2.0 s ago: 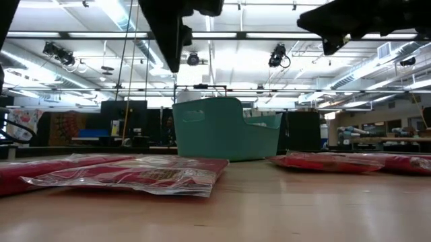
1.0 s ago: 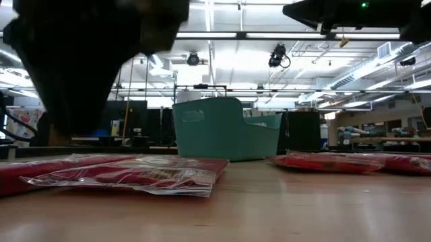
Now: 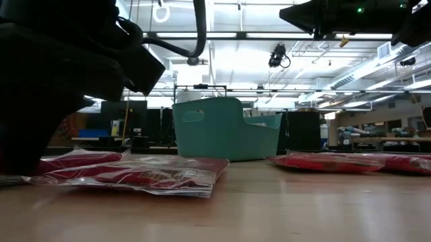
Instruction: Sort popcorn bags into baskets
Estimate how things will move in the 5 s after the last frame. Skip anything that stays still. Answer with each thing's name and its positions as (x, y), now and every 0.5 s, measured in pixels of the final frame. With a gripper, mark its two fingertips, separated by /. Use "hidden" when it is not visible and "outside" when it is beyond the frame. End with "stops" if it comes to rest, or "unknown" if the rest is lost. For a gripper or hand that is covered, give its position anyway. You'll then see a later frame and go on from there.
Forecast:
red popcorn bag: (44, 167) (85, 115) (164, 52) (202, 81) (224, 98) hidden hidden hidden hidden hidden hidden
red popcorn bag: (143, 175) (143, 175) (143, 175) (143, 175) (143, 175) (143, 175) (143, 175) (143, 175) (138, 174) (129, 171) (131, 166)
robot's left gripper: (11, 180)/(11, 182) (71, 72)/(72, 72) (172, 37)/(172, 37) (218, 64)/(218, 64) (226, 97)/(226, 97) (225, 105)/(229, 107) (243, 64)/(246, 55) (230, 80)/(228, 68) (175, 158)/(167, 161) (116, 155)/(95, 161) (91, 142)/(67, 148)
robot's right gripper: (280, 12)/(280, 15) (279, 18)/(279, 20) (284, 27)/(282, 31) (295, 29)/(293, 34) (299, 26)/(296, 31) (297, 25)/(295, 30) (297, 26)/(294, 30) (292, 30)/(290, 34) stops

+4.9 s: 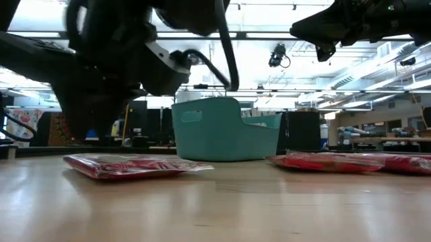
red popcorn bag: (131, 166) (131, 166) (134, 166) (136, 161) (131, 148) (123, 166) (123, 166) (123, 166) (124, 166) (122, 157) (127, 157)
robot's left gripper: (96, 139)/(74, 144) (102, 142)/(71, 154) (94, 163)/(65, 178) (92, 171)/(87, 173) (109, 110)/(109, 110) (121, 88)/(119, 88) (105, 131)/(78, 141) (106, 159)/(77, 180) (102, 163)/(90, 172) (98, 165)/(98, 166) (119, 136)/(119, 136)
robot's right gripper: (292, 27)/(290, 31) (292, 26)/(289, 30) (292, 26)/(290, 30) (292, 26)/(290, 30) (292, 26)/(290, 30) (292, 26)/(290, 30) (292, 26)/(290, 30) (292, 26)/(290, 30) (292, 26)/(290, 30) (292, 25)/(290, 30) (291, 37)/(288, 39)

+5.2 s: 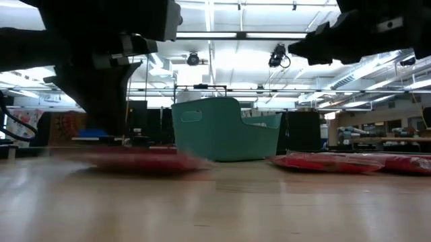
red popcorn bag: (131, 160) (129, 164) (129, 165) (131, 164) (134, 162) (137, 158) (140, 154) (142, 149) (148, 141) (160, 113) (163, 78)
robot's left gripper: (120, 136)/(120, 136) (119, 139)/(117, 141) (113, 152)/(93, 168) (99, 164)/(82, 177) (93, 168)/(93, 169) (104, 154)/(104, 155) (110, 154)/(110, 154) (125, 132)/(125, 132) (142, 101)/(139, 103) (162, 83)/(160, 85) (152, 96)/(151, 96)
robot's right gripper: (292, 48)/(288, 50) (271, 76)/(259, 76) (260, 89)/(249, 89) (260, 86)/(248, 86) (261, 87)/(246, 81) (261, 87)/(245, 79) (220, 133)/(209, 113) (200, 140)/(197, 118) (203, 133)/(203, 132) (208, 82)/(208, 82) (209, 52)/(209, 53)

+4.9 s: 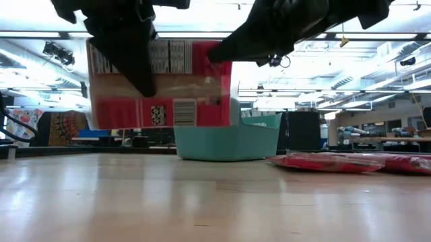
red popcorn bag: (162, 84) (171, 52) (189, 40) (216, 63) (216, 93) hidden hidden hidden hidden hidden hidden
robot's left gripper: (154, 95)/(152, 97) (144, 92)/(143, 92) (192, 41)/(193, 40) (215, 72)/(217, 71) (216, 95)/(217, 95) (218, 112)/(220, 113) (226, 95)/(234, 93) (236, 68)/(239, 63) (234, 64)/(235, 62) (223, 52)/(223, 51) (194, 43)/(191, 39)
robot's right gripper: (210, 55)/(210, 55) (224, 34)/(223, 38) (268, 35)/(267, 37) (280, 58)/(279, 60) (282, 55)/(281, 57) (283, 56)/(281, 58) (285, 60)/(284, 61) (297, 80)/(295, 81) (286, 98)/(284, 98) (266, 108)/(264, 106) (259, 134)/(260, 127)

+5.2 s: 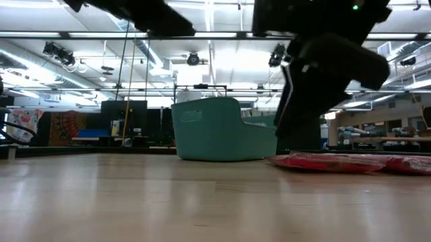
red popcorn bag: (325, 162) (325, 162) (325, 162) (325, 162) (322, 156) (311, 121) (289, 83) (268, 39) (252, 69) (237, 98) hidden
robot's left gripper: (194, 35)/(192, 30) (196, 31)/(194, 25) (194, 36)/(192, 31) (192, 40)/(190, 35) (191, 41)/(188, 36) (190, 47)/(180, 42) (186, 32)/(179, 26) (170, 47)/(163, 44) (153, 29)/(146, 23) (152, 37)/(145, 29) (151, 37)/(145, 29)
robot's right gripper: (276, 135)/(275, 126) (288, 111)/(288, 107) (288, 133)/(289, 124) (300, 173)/(298, 154) (309, 171)/(308, 169) (291, 87)/(291, 87) (283, 37)/(283, 37) (261, 0)/(261, 0) (241, 40)/(241, 40) (234, 63)/(234, 63) (205, 95)/(205, 95)

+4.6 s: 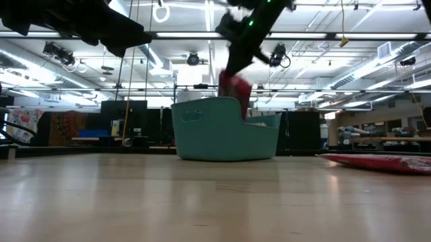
red popcorn bag: (234, 104) hidden hidden hidden hidden (235, 125) stops
robot's right gripper: (226, 76)/(226, 76) (203, 95)/(204, 95) (201, 92)/(206, 97) (214, 112)/(220, 113) (220, 89)/(226, 91) (243, 71)/(249, 74) (320, 113)/(329, 112) (351, 144)/(364, 134) (347, 163)/(358, 149) (362, 159)/(369, 146) (381, 167)/(381, 166)

